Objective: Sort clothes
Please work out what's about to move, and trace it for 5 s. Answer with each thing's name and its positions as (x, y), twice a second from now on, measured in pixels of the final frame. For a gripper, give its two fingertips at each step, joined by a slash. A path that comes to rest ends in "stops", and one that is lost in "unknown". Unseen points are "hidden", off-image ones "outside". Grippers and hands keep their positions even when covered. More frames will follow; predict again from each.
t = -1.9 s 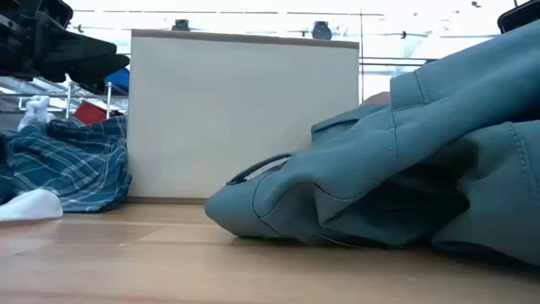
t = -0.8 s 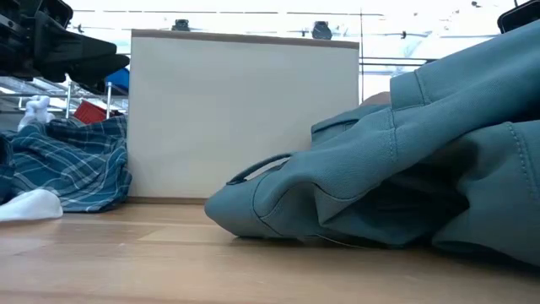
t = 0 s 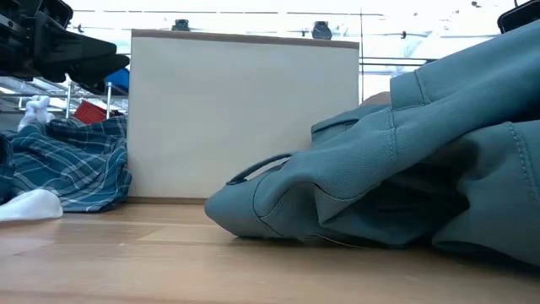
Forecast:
left gripper: (129, 60)/(116, 47) (129, 60)/(116, 47) (129, 60)/(116, 47) (129, 60)/(116, 47) (129, 60)/(116, 47) (130, 32)/(117, 13) outside outside outside outside outside
right gripper: (462, 89)/(474, 80) (462, 89)/(474, 80) (462, 89)/(474, 80) (462, 89)/(474, 80) (466, 84)/(478, 74) (452, 32)/(451, 2) (462, 10)/(469, 16) (446, 12)/(453, 15) (429, 13)/(436, 15) (416, 14)/(423, 14) outside

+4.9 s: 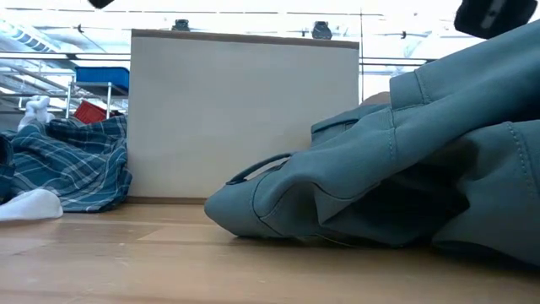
white sock: (25, 207) (25, 207) (29, 209) (32, 182) (39, 144) (69, 79) (142, 70) (215, 62) (273, 55) hidden hidden
left gripper: outside outside (49, 202)/(46, 196) (34, 178)/(29, 172) (23, 159)/(15, 154) outside outside outside (274, 39)/(266, 39) (276, 53)/(258, 51) (271, 52)/(250, 49)

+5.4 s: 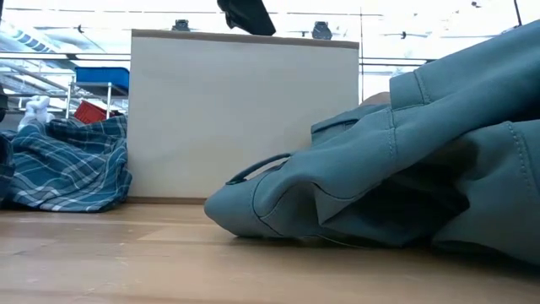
white sock: hidden hidden hidden hidden (485, 16) (451, 25) (429, 22) (407, 30) (365, 20) (324, 10) (300, 4)

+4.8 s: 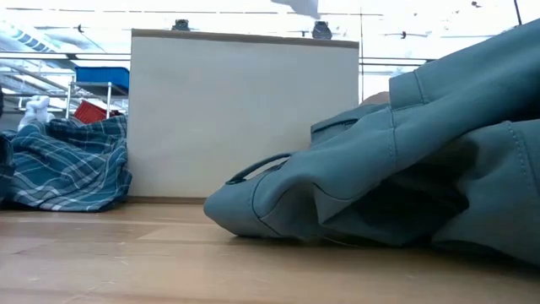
left gripper: outside (260, 66)/(254, 66) (263, 97)/(256, 97) (269, 95)/(248, 95) (277, 61)/(248, 59) (290, 27)/(255, 23) (292, 21)/(256, 19) (291, 21)/(256, 19) (290, 20)/(256, 19) (291, 10)/(259, 18) outside

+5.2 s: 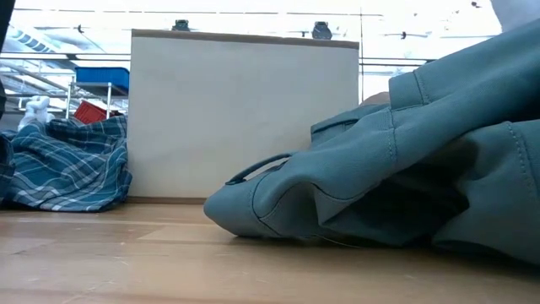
white sock: (519, 15) (503, 19) (494, 21) (479, 22) (448, 24) (366, 20) (277, 16) (273, 22) hidden hidden hidden
left gripper: outside outside outside outside outside outside outside outside (245, 70)/(230, 70) (246, 72)/(219, 72) outside

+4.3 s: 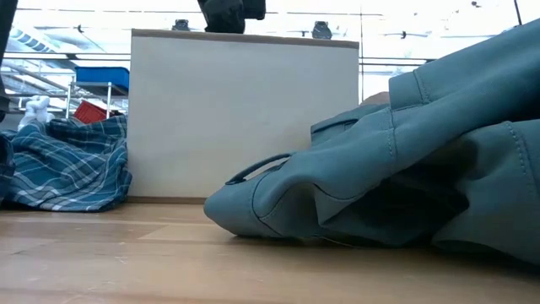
white textured garment: (401, 127) (401, 127) (401, 127) (401, 125) (400, 123) (400, 121) (387, 65) (404, 43) (392, 45) (388, 48) (388, 51)
beige fabric bin: (244, 118) (244, 118) (244, 118) (244, 118) (244, 118) (244, 118) (232, 116) stops
right gripper: outside outside (426, 114)/(456, 118) (424, 108)/(448, 112) (422, 101)/(438, 104) (420, 94)/(428, 96) outside outside outside outside outside

